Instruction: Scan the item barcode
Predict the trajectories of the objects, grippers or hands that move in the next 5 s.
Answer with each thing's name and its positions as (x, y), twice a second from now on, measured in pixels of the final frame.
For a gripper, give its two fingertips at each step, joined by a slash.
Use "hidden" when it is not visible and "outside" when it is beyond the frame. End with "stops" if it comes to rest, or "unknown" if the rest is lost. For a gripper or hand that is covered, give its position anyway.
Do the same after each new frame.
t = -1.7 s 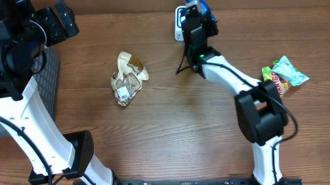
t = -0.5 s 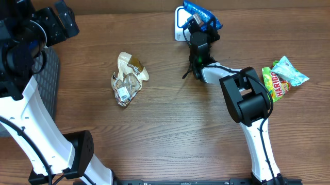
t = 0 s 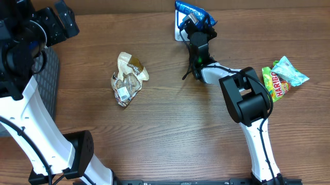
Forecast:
blue cookie packet: (196, 13) (186, 16) (182, 17) (222, 6) (300, 72) (295, 93) (295, 100) stops
beige and clear snack bag: (129, 79) (129, 79) (129, 79) (129, 79) (129, 79) (129, 79) (129, 79) (129, 79) (129, 79) (129, 81) (144, 81)
light teal packet: (290, 72) (290, 72) (290, 72) (290, 72) (288, 71) (291, 74) (294, 78) stops
robot's right gripper: (206, 18)/(207, 17) (207, 18)/(207, 18) (188, 22)/(188, 22) (240, 32)/(241, 32) (297, 83)/(297, 83) (278, 96)/(285, 103) (249, 43)/(259, 47) (150, 54)/(160, 53) (131, 63)/(142, 59) (141, 75)/(142, 75) (189, 81)/(189, 81)

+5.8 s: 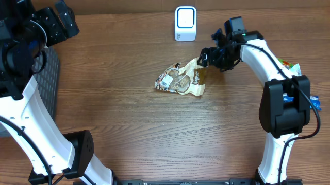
beige and clear snack bag: (183, 78) (178, 79) (179, 73) (199, 39) (206, 29) (220, 7) (206, 6) (200, 13) (196, 10) (202, 9) (202, 10)
robot's right gripper: (197, 64)/(213, 66) (177, 76)/(189, 76) (183, 79)/(184, 80) (211, 34)/(212, 34) (222, 31)/(224, 31) (235, 2)/(237, 2) (213, 13)/(214, 13) (207, 15)/(208, 15) (199, 2)/(200, 2) (206, 1)/(207, 1) (205, 2)/(206, 2)

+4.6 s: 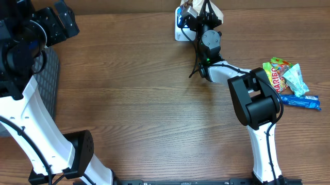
beige and clear snack bag: (203, 9) (202, 10) (174, 20) (209, 41) (274, 57) (282, 72) (289, 86) (289, 87) (289, 88) stops
robot's right gripper: (205, 2)/(206, 1) (204, 3)/(205, 3) (181, 16)/(181, 15) (207, 27)/(209, 27) (309, 76)/(310, 77) (293, 70)/(309, 87) (282, 80)/(313, 87) (286, 84)/(325, 86) (246, 101)/(276, 96) (242, 106)/(271, 101) (243, 106)/(271, 101)

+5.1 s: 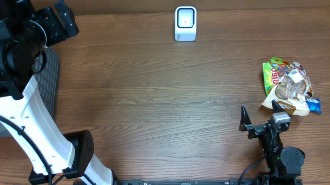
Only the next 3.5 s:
robot's left gripper: (34, 29)/(70, 14) (51, 85)/(83, 71) (76, 99)/(107, 95) (88, 106)/(117, 107) stops

